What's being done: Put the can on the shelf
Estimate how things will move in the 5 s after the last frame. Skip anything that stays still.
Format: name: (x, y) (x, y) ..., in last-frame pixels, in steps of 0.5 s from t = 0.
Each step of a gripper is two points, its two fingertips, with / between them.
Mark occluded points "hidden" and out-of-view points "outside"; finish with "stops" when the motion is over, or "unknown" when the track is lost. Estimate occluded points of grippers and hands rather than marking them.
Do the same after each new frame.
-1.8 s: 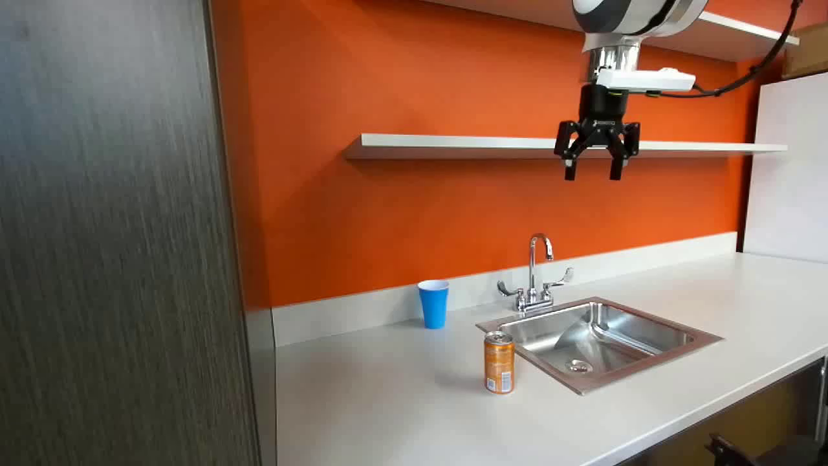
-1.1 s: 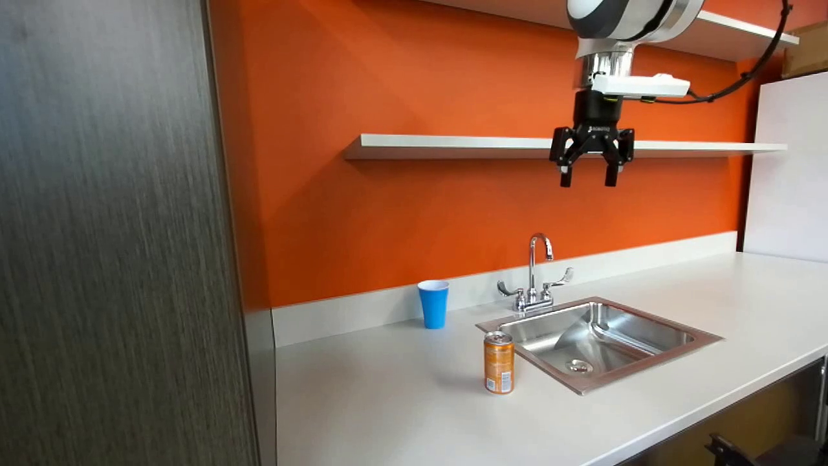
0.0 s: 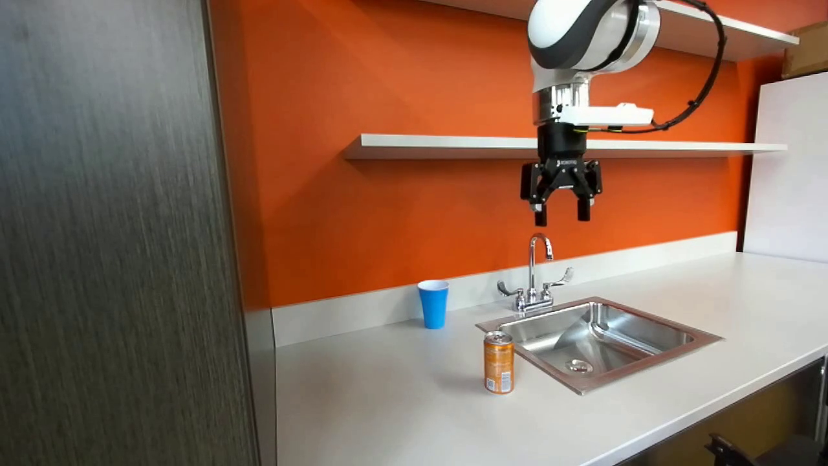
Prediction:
gripper: (581, 221)/(544, 226) (566, 245)/(528, 251) (555, 277)/(517, 283) (555, 307)/(518, 316) (558, 330)/(522, 340) (556, 347)/(521, 358) (547, 356)/(513, 367) (545, 357)/(511, 368) (537, 354)/(500, 362) (528, 349)/(491, 355) (523, 345)/(486, 349)

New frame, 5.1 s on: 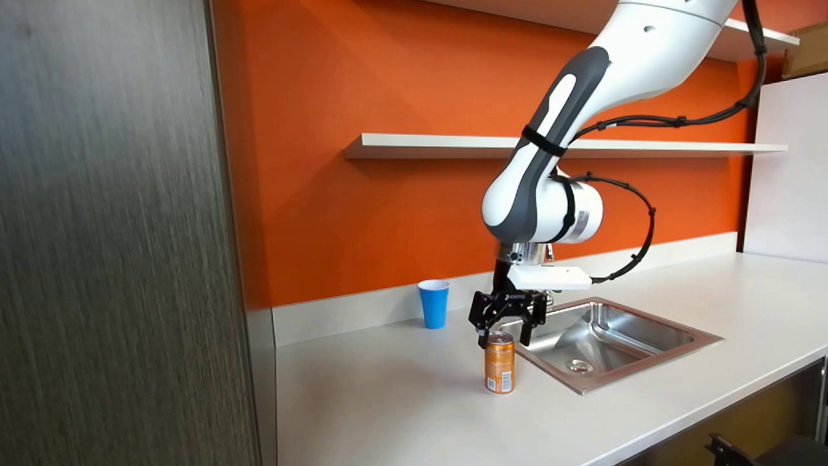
orange soda can: (499, 362) (499, 362) (499, 362) (500, 351) (501, 332) (502, 313) (500, 247) (491, 157) (477, 94) (460, 81) (448, 90)
gripper: (522, 343)/(485, 347) (519, 344)/(483, 349) (519, 349)/(483, 353) (515, 354)/(485, 358) (510, 353)/(486, 357) (513, 311)/(489, 314) (515, 247)/(489, 249) (505, 154)/(477, 151) (495, 86)/(467, 79) (472, 77)/(446, 71) (463, 88)/(438, 85)

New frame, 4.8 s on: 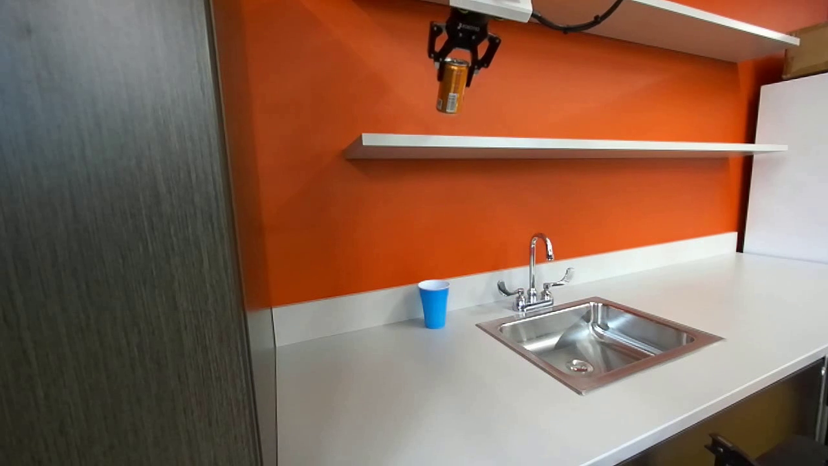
orange soda can: (452, 85) (443, 98) (439, 105) (435, 113) (432, 115) stops
gripper: (466, 84)/(440, 81) (456, 94)/(432, 92) (447, 103)/(423, 101) (446, 109)/(422, 108) (445, 111)/(421, 110) (445, 112)/(422, 111) (452, 114)/(418, 114) (456, 106)/(422, 105) (466, 87)/(429, 86) (484, 68)/(444, 66) (516, 96)/(475, 98)

